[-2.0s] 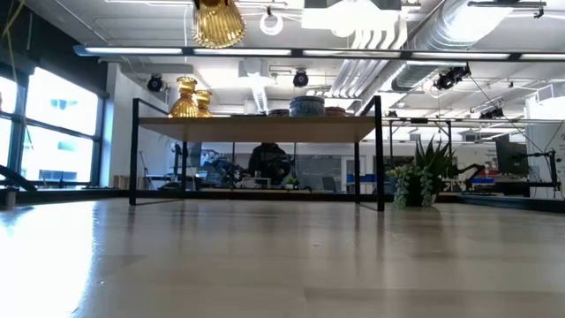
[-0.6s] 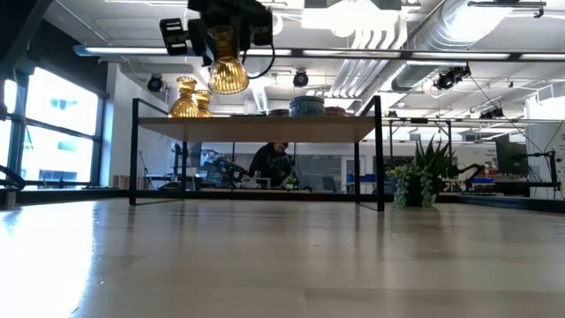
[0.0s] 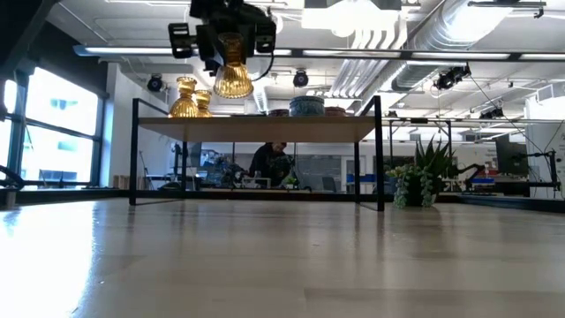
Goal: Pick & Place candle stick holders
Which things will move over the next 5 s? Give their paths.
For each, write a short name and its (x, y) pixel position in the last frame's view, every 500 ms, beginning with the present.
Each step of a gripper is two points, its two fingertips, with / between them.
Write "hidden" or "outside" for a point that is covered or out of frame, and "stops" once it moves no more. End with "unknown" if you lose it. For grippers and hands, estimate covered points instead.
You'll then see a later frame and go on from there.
gold ribbed candlestick holder: (232, 67) (237, 82) (235, 90) (234, 96) (237, 94) (241, 88) (242, 81) (242, 87) (245, 84) (267, 47) hidden
robot's left gripper: (228, 63)/(243, 62) (232, 79)/(247, 78) (234, 87)/(248, 86) (231, 90)/(249, 89) (235, 87)/(251, 86) (240, 78)/(255, 77) (239, 68)/(254, 66) (239, 77)/(254, 76) (237, 79)/(253, 77) (257, 61)/(271, 54) (305, 1)/outside

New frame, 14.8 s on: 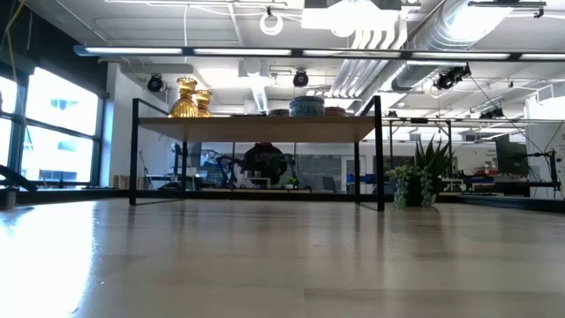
gold ribbed candlestick holder: hidden hidden hidden hidden hidden hidden (234, 11) (237, 32) (242, 68) (242, 85) (240, 91)
robot's left gripper: outside outside outside outside outside outside outside (254, 24)/(252, 32) (265, 62)/(261, 68) (265, 72)/(260, 77) (263, 79)/(258, 85)

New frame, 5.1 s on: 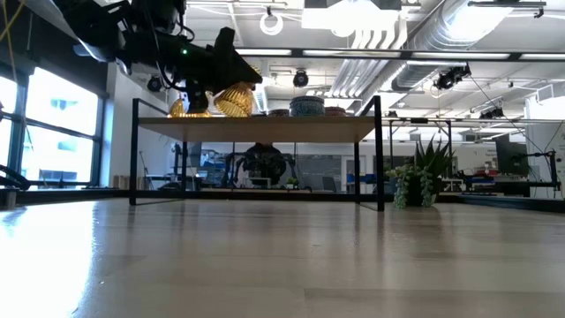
robot's left gripper: (262, 81)/(257, 86) (263, 81)/(257, 87) (263, 83)/(257, 89) (269, 65)/(263, 72) (267, 77)/(261, 84) (267, 80)/(261, 87) (263, 87)/(255, 92) (266, 78)/(255, 85) (272, 44)/(261, 54) outside outside

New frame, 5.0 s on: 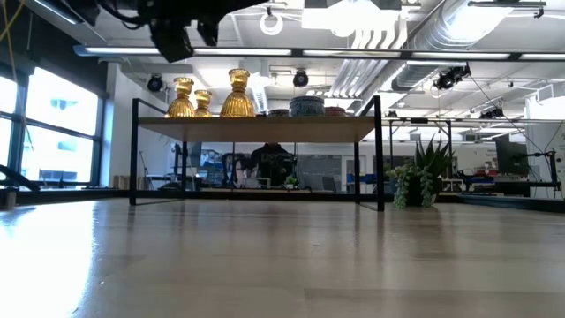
robot's left gripper: outside outside outside outside outside outside outside outside outside outside (129, 69)/(129, 69)

